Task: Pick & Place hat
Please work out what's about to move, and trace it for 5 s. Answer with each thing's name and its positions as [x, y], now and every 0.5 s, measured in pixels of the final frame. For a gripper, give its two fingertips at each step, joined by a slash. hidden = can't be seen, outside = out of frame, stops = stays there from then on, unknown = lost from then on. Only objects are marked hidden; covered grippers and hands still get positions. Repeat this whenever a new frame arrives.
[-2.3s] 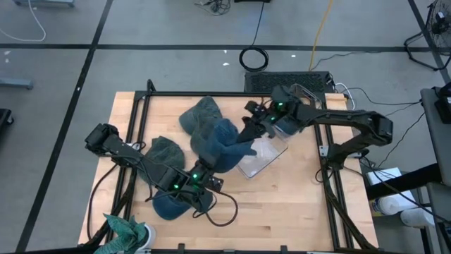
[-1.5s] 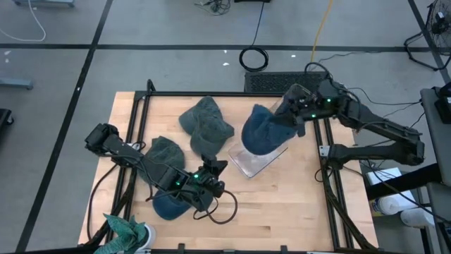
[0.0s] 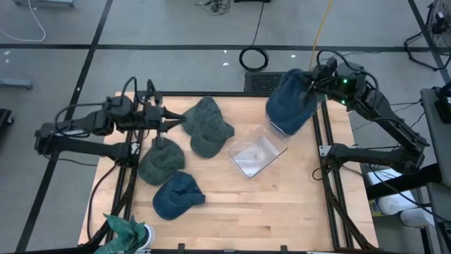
blue baseball cap: [291, 101] [293, 104] [295, 107] [293, 108] [290, 111] stops
robot's right gripper: [296, 75]/[296, 75] [297, 83]/[297, 83] [295, 91]/[295, 91] [286, 100]/[286, 100] [285, 105]/[285, 105] [288, 106]/[288, 106] [292, 103]/[292, 103] [296, 99]/[296, 99] [295, 98]/[295, 98] [298, 96]/[298, 96] [299, 95]/[303, 91]

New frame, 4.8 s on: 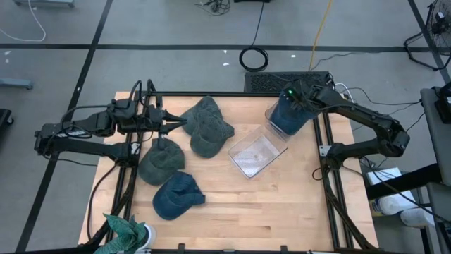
robot's right gripper: [297, 96]/[300, 94] [299, 94]/[307, 87] [294, 103]/[300, 98] [305, 116]/[305, 116] [305, 118]/[305, 118] [302, 106]/[302, 106] [298, 115]/[298, 115] [300, 105]/[300, 105] [292, 119]/[292, 119] [291, 121]/[291, 121] [292, 125]/[292, 125]

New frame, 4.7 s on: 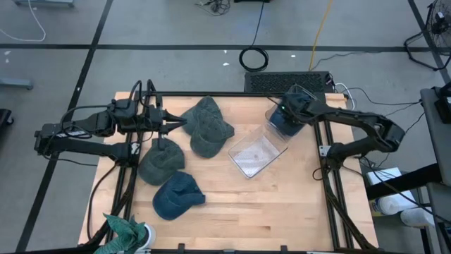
robot's left gripper: [187, 120]/[187, 122] [187, 120]/[187, 122] [187, 120]/[187, 122] [187, 120]/[187, 122] [187, 120]/[187, 122] [187, 120]/[187, 122] [187, 120]/[187, 122] [189, 167]/[187, 168] [204, 186]/[202, 188] [188, 192]/[188, 194] [171, 190]/[172, 192]
robot's right gripper: [291, 124]/[291, 124] [292, 126]/[292, 126] [292, 122]/[292, 122] [292, 118]/[292, 118] [277, 118]/[277, 118] [268, 130]/[268, 130] [263, 148]/[263, 148] [275, 158]/[275, 158] stops

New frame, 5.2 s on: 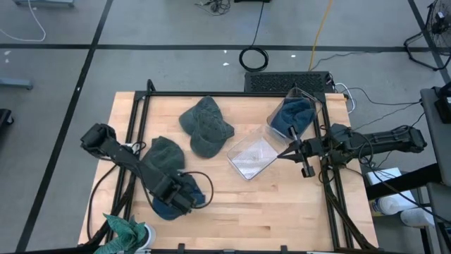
blue baseball cap: [178, 195] [178, 195] [178, 195] [191, 178] [205, 161] [218, 143] [219, 141] [220, 139] [222, 140] [240, 148] [279, 121]
robot's left gripper: [171, 191]/[174, 196] [175, 190]/[176, 201] [177, 193]/[177, 202] [177, 193]/[177, 193] [196, 169]/[196, 170] [216, 153]/[215, 153] [220, 152]/[219, 152] [220, 151]/[220, 151] [221, 149]/[220, 149] [222, 160]/[221, 163] [224, 163]/[223, 167]
robot's right gripper: [278, 157]/[278, 157] [278, 156]/[278, 156] [277, 157]/[277, 157] [277, 157]/[277, 157] [273, 155]/[273, 155] [257, 144]/[256, 137] [249, 142]/[246, 134] [241, 146]/[239, 138] [238, 148]/[237, 143] [242, 142]/[242, 141] [273, 107]/[273, 107]

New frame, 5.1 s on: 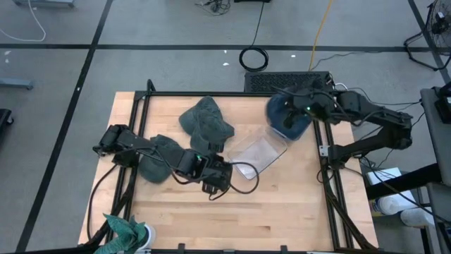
robot's right gripper: [283, 100]/[283, 99] [293, 84]/[294, 83] [295, 107]/[295, 107] [301, 108]/[301, 107] [300, 117]/[300, 116] [305, 117]/[305, 117] [307, 124]/[307, 122] [306, 120]/[311, 111] [293, 122]/[296, 119] [295, 121]/[295, 121] [296, 125]/[296, 125]

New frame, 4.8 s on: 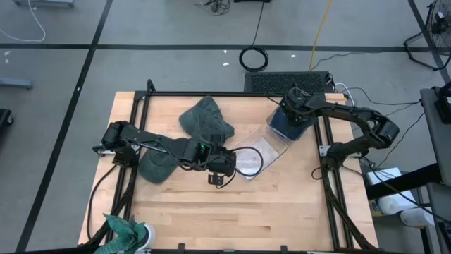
robot's left gripper: [227, 154]/[227, 158] [227, 154]/[227, 158] [232, 156]/[232, 159] [221, 148]/[221, 152] [196, 137]/[196, 141] [202, 146]/[202, 150] [173, 156]/[175, 160] [159, 157]/[167, 166] [161, 158]/[168, 167] [165, 163]/[165, 163] [173, 163]/[174, 163]
robot's right gripper: [296, 127]/[296, 127] [297, 118]/[297, 118] [287, 110]/[287, 110] [289, 127]/[289, 127] [260, 138]/[260, 138] [258, 165]/[258, 165] [260, 173]/[260, 173] stops

